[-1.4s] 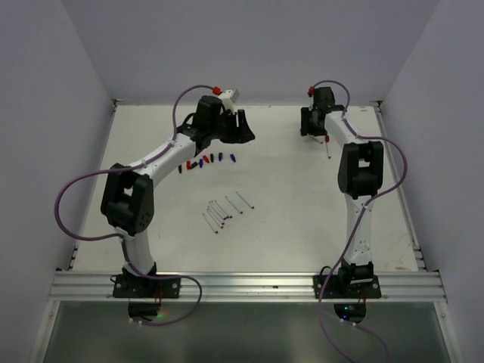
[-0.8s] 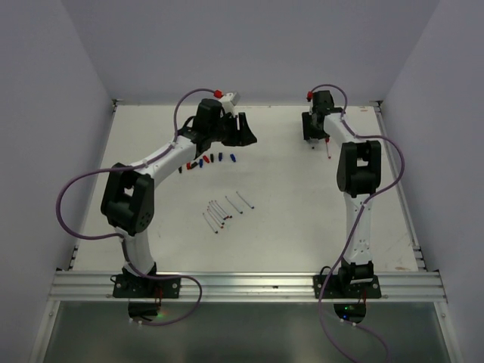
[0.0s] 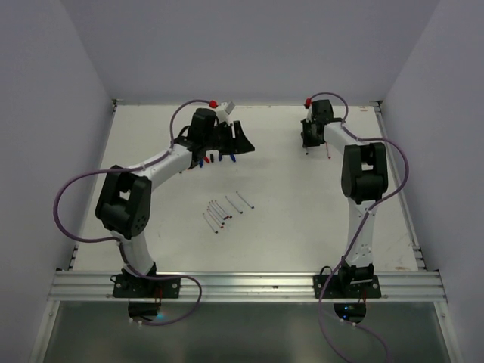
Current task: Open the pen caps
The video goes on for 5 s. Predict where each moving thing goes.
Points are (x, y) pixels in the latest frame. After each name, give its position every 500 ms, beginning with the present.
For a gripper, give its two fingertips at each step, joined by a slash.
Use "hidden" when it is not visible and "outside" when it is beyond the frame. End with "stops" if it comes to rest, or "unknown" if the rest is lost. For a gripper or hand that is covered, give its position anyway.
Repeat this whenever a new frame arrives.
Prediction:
white pen body with black end: (304, 144) (289, 153) (273, 162) (261, 168) (258, 165) (257, 165) (258, 167) (256, 167) (254, 169) (263, 173) (263, 191)
black pen cap: (302, 135) (285, 143) (268, 151) (255, 156) (253, 153) (254, 153) (255, 155) (252, 154) (248, 157) (233, 140) (244, 149)
robot's left gripper: (243, 149)/(253, 148) (242, 149)/(249, 146) (246, 146)/(253, 144) (250, 149)/(257, 147) (253, 151)/(260, 149) (257, 148)/(258, 148) (259, 150)/(259, 150) (256, 147)/(257, 146) (249, 152)/(250, 151) (232, 137)/(233, 136) (246, 146)/(247, 146)
robot's right gripper: (304, 146)/(305, 146) (278, 159)/(279, 158) (265, 170)/(267, 170) (260, 168)/(262, 167) (257, 165)/(258, 164) (256, 163)/(258, 163) (254, 167)/(256, 166) (255, 163)/(257, 163) (250, 168)/(251, 167) (259, 174)/(260, 173) (260, 192)/(262, 192)

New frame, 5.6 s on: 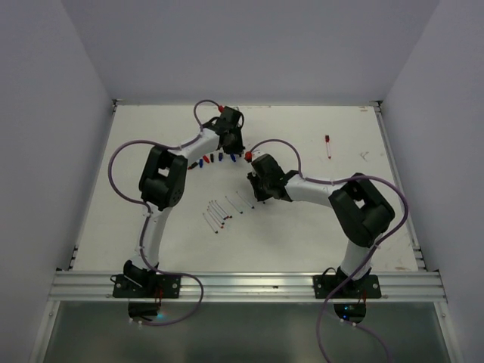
robot's left gripper: (241, 152)/(242, 152) (236, 153)/(242, 153) (235, 155)/(242, 154) (238, 157)/(245, 156) (238, 156)/(245, 155) (237, 157)/(244, 155) (236, 156)/(243, 154) (234, 144)/(242, 142) (236, 126)/(244, 125) (240, 129)/(247, 128) (242, 131)/(249, 130)
robot's right gripper: (255, 195)/(258, 194) (250, 196)/(256, 194) (245, 183)/(252, 181) (242, 164)/(247, 165) (241, 164)/(245, 166) (240, 161)/(243, 163) (240, 159)/(243, 161) (250, 158)/(254, 159) (313, 134)/(322, 136) (330, 146)/(339, 148) (327, 148)/(334, 149)

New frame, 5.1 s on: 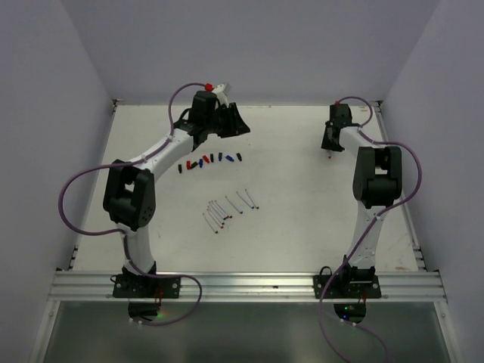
white pen body with red end: (328, 148) (327, 147) (303, 148) (270, 151) (261, 162) (259, 163) (257, 163) (255, 162) (253, 161) (248, 156) hidden
red pen cap: hidden hidden hidden (266, 138) (257, 150) (255, 151) (253, 151) (251, 151) (250, 149) (244, 144) hidden
robot's left gripper: (242, 131)/(249, 130) (242, 134)/(249, 133) (250, 143)/(256, 142) (251, 150)/(258, 147) (252, 150)/(258, 147) (254, 148)/(258, 144) (254, 147)/(258, 144) (255, 148)/(257, 146) (256, 147)/(256, 146) (249, 140)/(249, 139) (250, 142)/(251, 141)
robot's right gripper: (327, 148)/(333, 149) (327, 150)/(328, 150) (314, 156)/(314, 156) (270, 152)/(271, 152) (262, 163)/(262, 163) (257, 166)/(258, 166) (258, 164)/(258, 164) (255, 164)/(255, 163) (251, 164)/(255, 163) (244, 157)/(245, 156) (239, 159)/(240, 159)

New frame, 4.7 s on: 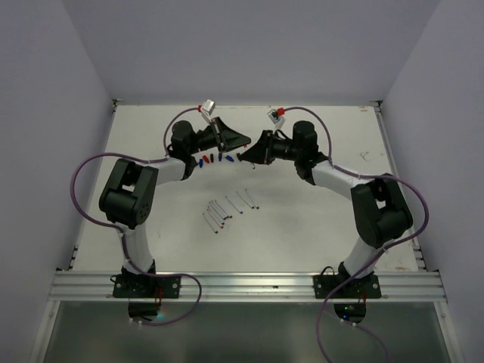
white pen body with red end: (250, 157) hidden hidden (255, 167) (250, 169) (255, 179) (260, 189) (260, 195) stops
red pen cap: (245, 144) hidden hidden (250, 157) (245, 157) (226, 147) (232, 139) (246, 144) (251, 144) hidden hidden
robot's left gripper: (250, 140)/(251, 140) (252, 143)/(253, 142) (250, 151)/(252, 150) (252, 154)/(253, 153) (246, 153)/(247, 152) (216, 138)/(218, 137) (230, 134)/(232, 134) (249, 141)/(251, 140) (254, 144)/(256, 144) (251, 148)/(253, 147) (247, 154)/(254, 152)
robot's right gripper: (240, 157)/(241, 157) (242, 160)/(243, 160) (251, 164)/(252, 163) (248, 169)/(250, 169) (241, 170)/(242, 169) (255, 181)/(256, 181) (262, 187)/(263, 186) (256, 195)/(261, 193) (253, 193)/(261, 190) (254, 164)/(262, 162) (251, 160)/(260, 161)

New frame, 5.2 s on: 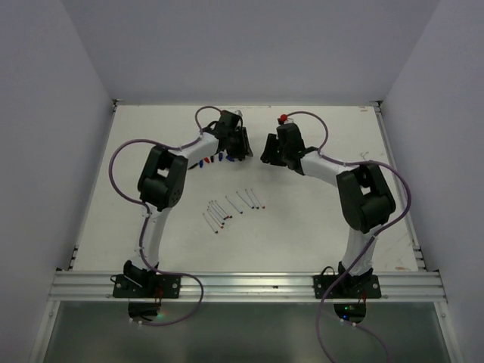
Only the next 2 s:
red pen cap: hidden (269, 156) (265, 156) (255, 158) (254, 158)
robot's left gripper: (245, 156)/(252, 154) (241, 129)/(249, 127) (236, 132)/(244, 130) (233, 138)/(242, 136) (217, 150)/(237, 146)
robot's right gripper: (262, 158)/(270, 159) (270, 157)/(278, 158) (261, 151)/(268, 152) (249, 154)/(256, 155) (267, 157)/(290, 158)

